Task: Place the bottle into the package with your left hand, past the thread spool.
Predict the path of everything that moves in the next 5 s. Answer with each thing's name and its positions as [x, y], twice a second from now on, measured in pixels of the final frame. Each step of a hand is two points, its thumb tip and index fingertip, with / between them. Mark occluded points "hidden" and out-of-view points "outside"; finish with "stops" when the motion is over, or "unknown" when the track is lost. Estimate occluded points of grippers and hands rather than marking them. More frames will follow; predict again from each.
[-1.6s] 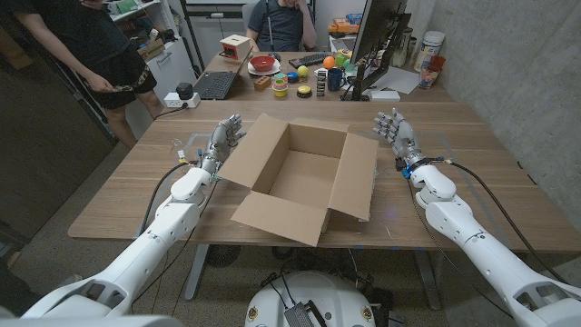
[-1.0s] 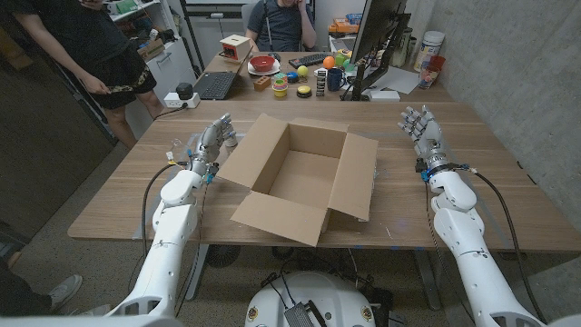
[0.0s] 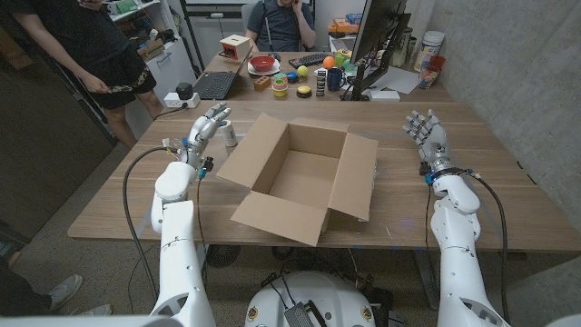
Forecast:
left robot hand: [230, 110]/[225, 103] [227, 111]/[213, 98] [223, 114]/[199, 93] [216, 121]/[181, 93] [205, 127]/[168, 99] [196, 134]/[156, 109] [188, 141]/[145, 123] [191, 147]/[149, 132] [197, 151]/[159, 137] [197, 154]/[170, 142] [196, 153]/[172, 143]
right robot hand: [429, 110]/[413, 112] [437, 109]/[420, 110] [445, 108]/[427, 108] [448, 107]/[430, 107] stops

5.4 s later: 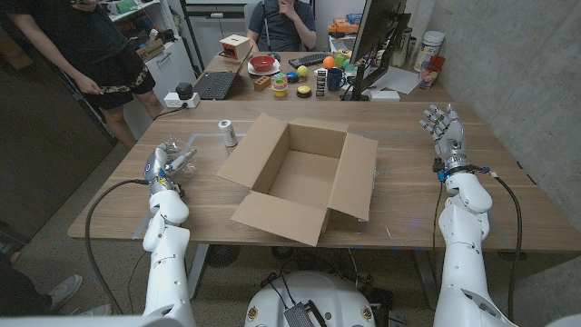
clear plastic bottle: [181, 155] [180, 147] [180, 135] [183, 126] [189, 117] [197, 107] [210, 98] [228, 90] [249, 85] [266, 84] [281, 88]
left robot hand: [195, 151]/[172, 143] [194, 144]/[172, 135] [197, 133]/[172, 124] [201, 122]/[175, 112] [207, 114]/[180, 102] [214, 106]/[188, 92] [226, 99]/[201, 83] [245, 94]/[221, 74] [265, 90]/[243, 67] [282, 90]/[261, 64] [296, 96]/[279, 67]
right robot hand: [449, 104]/[431, 105] [448, 104]/[431, 105] [451, 104]/[433, 106] [454, 105]/[436, 106] [459, 105]/[440, 106] [465, 105]/[446, 106] [473, 104]/[454, 105] [480, 104]/[460, 104] [486, 104]/[465, 104] [492, 105]/[471, 104] [496, 105]/[474, 104]

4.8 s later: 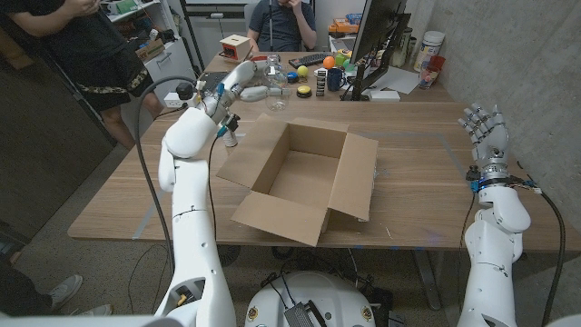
clear plastic bottle: [276, 85] [289, 91] [299, 102] [301, 116] [302, 132] [302, 148] [300, 160] [297, 168] [293, 175] stops
left robot hand: [290, 92]/[272, 64] [304, 102]/[289, 71] [311, 116]/[304, 84] [309, 131]/[310, 100] [309, 147]/[314, 119] [306, 161]/[315, 135] [301, 173]/[313, 148] [296, 182]/[308, 159] [292, 188]/[304, 167] [292, 190]/[305, 170] [293, 192]/[306, 174]

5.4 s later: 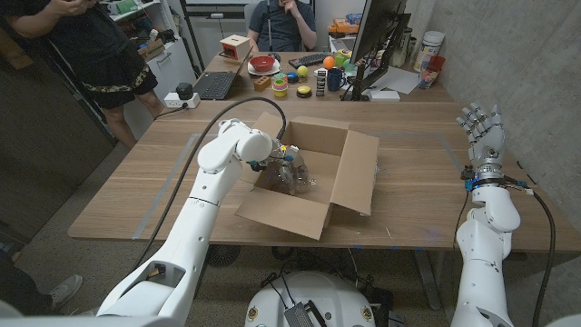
clear plastic bottle: [294, 180] [296, 179] [299, 179] [299, 175] [299, 172] stops
left robot hand: [293, 194]/[307, 176] [293, 191]/[309, 173] [293, 188]/[310, 170] [295, 180]/[313, 162] [297, 173]/[316, 153] [300, 166]/[318, 144] [304, 159]/[319, 135] [307, 150]/[320, 122] [309, 140]/[319, 107] [309, 124]/[315, 87] [307, 109]/[309, 69]

